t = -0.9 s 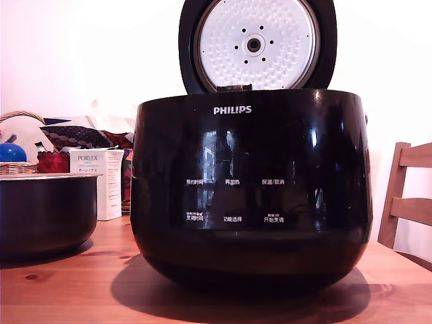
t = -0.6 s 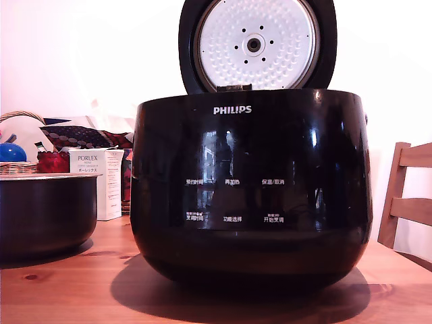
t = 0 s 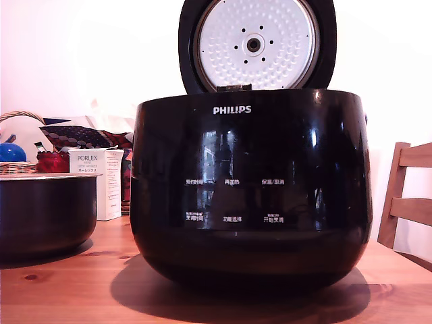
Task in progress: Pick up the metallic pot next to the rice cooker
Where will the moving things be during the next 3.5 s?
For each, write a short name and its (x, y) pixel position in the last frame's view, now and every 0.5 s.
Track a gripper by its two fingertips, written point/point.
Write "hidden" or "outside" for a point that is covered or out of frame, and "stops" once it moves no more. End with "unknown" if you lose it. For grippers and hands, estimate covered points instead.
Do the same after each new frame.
dark metallic pot: (35, 216) (35, 216) (35, 216) (35, 216) (35, 215) (32, 214) (29, 196) (31, 151)
black robot gripper: outside outside (1, 119)/(0, 115) (15, 167)/(5, 161) (24, 191)/(12, 183) (24, 205)/(16, 198) (14, 184)/(12, 180) (4, 133)/(4, 129)

